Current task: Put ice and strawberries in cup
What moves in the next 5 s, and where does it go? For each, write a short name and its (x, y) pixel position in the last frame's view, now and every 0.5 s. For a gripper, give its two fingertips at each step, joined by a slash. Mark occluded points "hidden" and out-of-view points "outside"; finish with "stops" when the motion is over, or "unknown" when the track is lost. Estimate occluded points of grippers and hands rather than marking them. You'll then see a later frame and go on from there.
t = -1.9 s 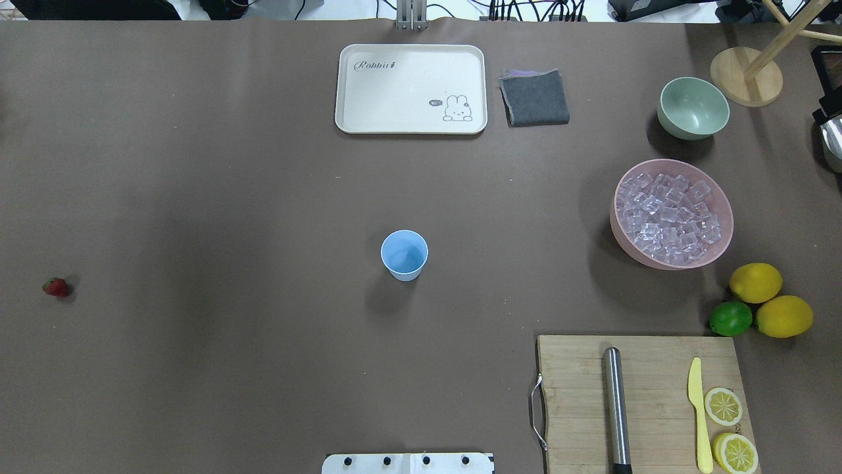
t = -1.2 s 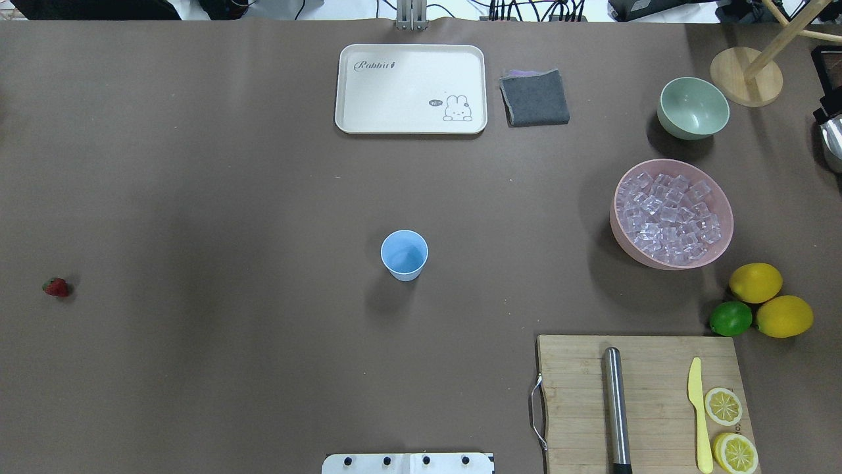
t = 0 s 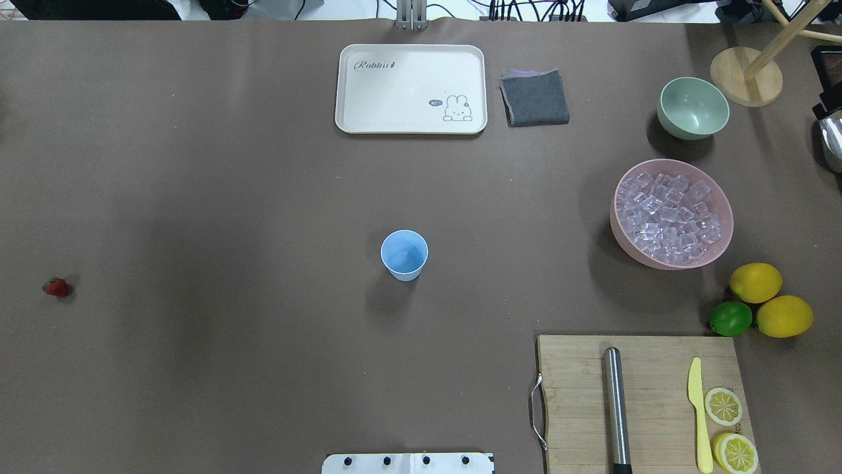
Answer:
robot's right gripper: (819, 114)/outside (815, 113)/outside (757, 120)/(809, 113) (683, 145)/(732, 147) (638, 178)/(687, 180) (622, 195)/(670, 196) (631, 193)/(674, 193) (635, 192)/(678, 193) (634, 191)/(675, 192) (630, 195)/(669, 197) (629, 201)/(663, 202)

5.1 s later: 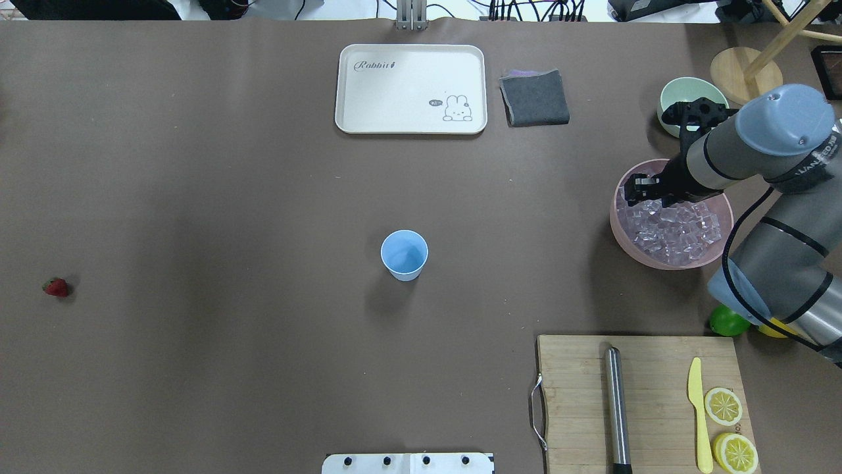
clear ice cube: (643, 196) (646, 196) (651, 176) (596, 137) (516, 156) (453, 189) (428, 216) (404, 243) (401, 249) (402, 253) (404, 256)
robot's right gripper: (631, 201)/(660, 202) (639, 199)/(651, 199) (643, 171)/(655, 171) (585, 131)/(597, 131) (505, 148)/(517, 147) (442, 183)/(454, 180) (406, 213)/(418, 210) (396, 231)/(407, 227) (389, 240)/(418, 230) (431, 204)/(476, 191) (518, 159)/(561, 150)

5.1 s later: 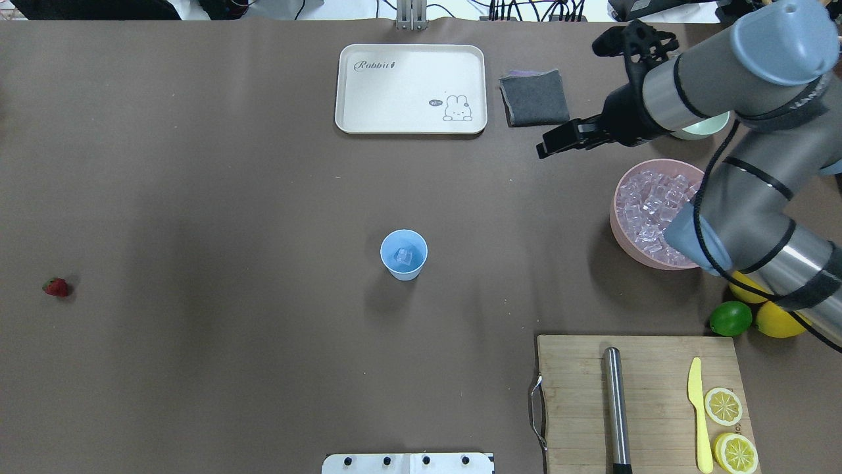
clear ice cube: (651, 208) (651, 208) (651, 208) (651, 208) (651, 208) (651, 211) (651, 213) (656, 210) (662, 187) (632, 159) (563, 156)
robot's right gripper: (537, 154)/(579, 146) (628, 160)/(671, 156) (676, 176)/(720, 176) (662, 188)/(706, 191) (651, 200)/(693, 202) (639, 211)/(680, 212) (642, 213)/(677, 213) (652, 207)/(668, 207) (660, 186)/(676, 187) (623, 152)/(638, 153) (548, 149)/(564, 148)

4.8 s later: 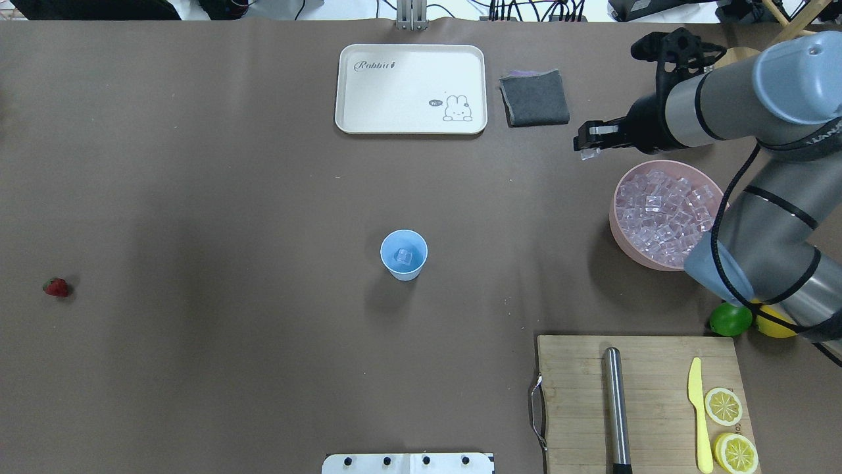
clear ice cube: (588, 150) (522, 168) (475, 198) (444, 229) (424, 243) (406, 245) (397, 247) (400, 249) (407, 253) stops
robot's left gripper: outside outside/(5, 77) outside/(10, 77) stops
robot's right gripper: (576, 145)/(592, 145) (506, 163)/(522, 161) (461, 191)/(477, 187) (429, 219)/(445, 214) (414, 229)/(430, 223) (393, 229)/(409, 223) (390, 233)/(408, 225) (385, 229)/(430, 211) (444, 200)/(487, 183) (543, 176)/(584, 162) (644, 179)/(686, 172)

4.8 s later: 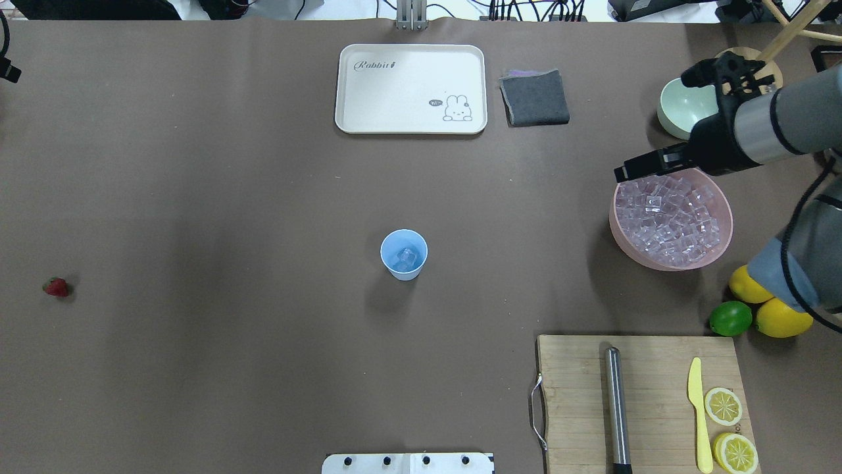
clear ice cube: (666, 233) (666, 233) (666, 233) (666, 233) (666, 233) (665, 234) (664, 234) (670, 209) (676, 181) (610, 150) (534, 155)
robot's left gripper: outside/(16, 76) outside/(12, 81) outside/(11, 82) outside/(10, 81) outside/(8, 80) outside/(2, 74) outside/(1, 75) outside/(2, 77) outside/(9, 82) outside/(19, 89) outside/(29, 95)
robot's right gripper: (613, 176)/(655, 166) (664, 184)/(706, 180) (659, 203)/(695, 200) (652, 223)/(687, 220) (649, 232)/(684, 228) (649, 232)/(676, 228) (655, 227)/(668, 226) (669, 191)/(683, 190) (646, 145)/(659, 143) (585, 129)/(598, 126) (521, 151)/(534, 146)

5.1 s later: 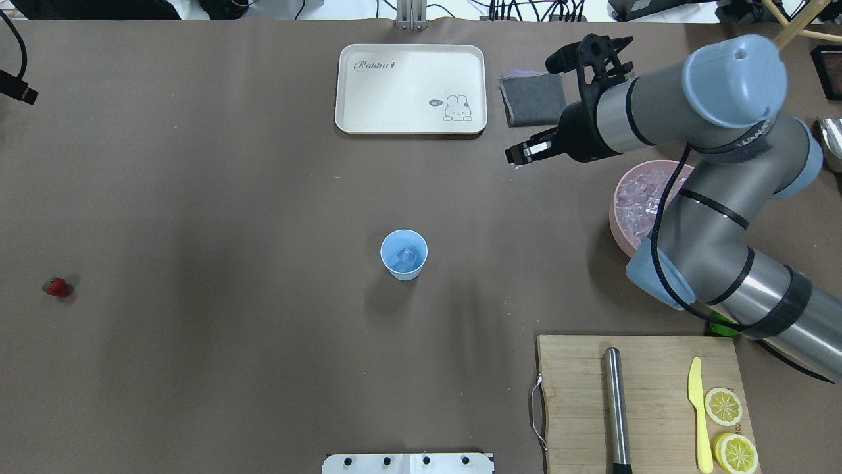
clear ice cube: (521, 161) (470, 191) (439, 212) (411, 232) (399, 246) (396, 255) stops
robot's left gripper: outside/(33, 97) outside/(44, 102) outside/(48, 106) (8, 88)/(57, 109) (10, 93)/(58, 113) (9, 95)/(57, 116) (6, 99)/(54, 120) (4, 113)/(51, 132) (3, 119)/(49, 138) outside/(39, 152) outside/(34, 190)
robot's right gripper: (508, 157)/(521, 152) (457, 184)/(470, 178) (415, 214)/(428, 206) (398, 220)/(411, 212) (389, 232)/(402, 224) (382, 246)/(411, 228) (404, 233)/(446, 208) (491, 169)/(530, 147) (627, 109)/(663, 91) (714, 110)/(751, 91) (745, 116)/(780, 96)

